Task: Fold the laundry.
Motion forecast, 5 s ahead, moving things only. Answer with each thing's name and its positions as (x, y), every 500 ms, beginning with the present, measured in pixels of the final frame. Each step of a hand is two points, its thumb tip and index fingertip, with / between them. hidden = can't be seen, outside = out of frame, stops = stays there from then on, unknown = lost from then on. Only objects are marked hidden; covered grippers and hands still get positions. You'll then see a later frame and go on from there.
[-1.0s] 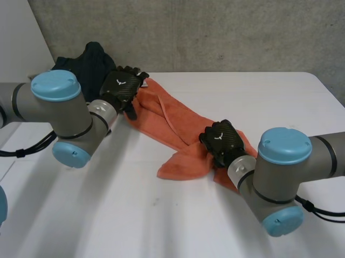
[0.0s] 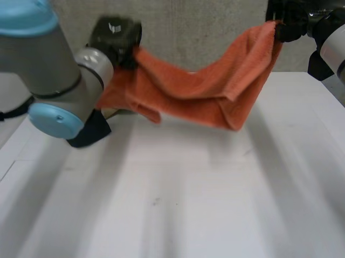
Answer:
orange towel: (191, 86) (184, 116) (176, 146) (174, 154) (178, 148) (202, 74) (204, 105) (201, 133) (197, 133) (206, 137) (216, 152)
left robot hand: (133, 66)/(137, 46) (131, 112)/(142, 83) (129, 158)/(146, 120) (135, 148)/(146, 121) (131, 118)/(137, 104) (113, 50)/(119, 39) (119, 122)/(128, 108) (118, 168)/(131, 142) (103, 164)/(114, 146) (80, 166)/(92, 152) (88, 123)/(99, 111)
right robot hand: (278, 35)/(275, 21) (266, 88)/(256, 70) (255, 140)/(237, 118) (264, 134)/(253, 116) (291, 100)/(288, 87) outside (282, 135)/(279, 126) (288, 142)/(286, 134) (291, 142)/(289, 135) (332, 157)/(324, 147) (335, 140)/(324, 128)

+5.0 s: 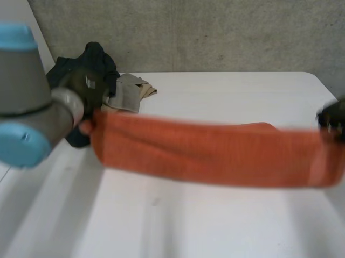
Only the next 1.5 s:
orange towel: (216, 152) (208, 21) (209, 103) (210, 168)
left robot hand: (88, 123)/(99, 111) (70, 16)/(73, 4) (84, 113)/(94, 97) (95, 191)/(111, 171)
right robot hand: (335, 140)/(324, 128) outside outside (344, 173)/(336, 163)

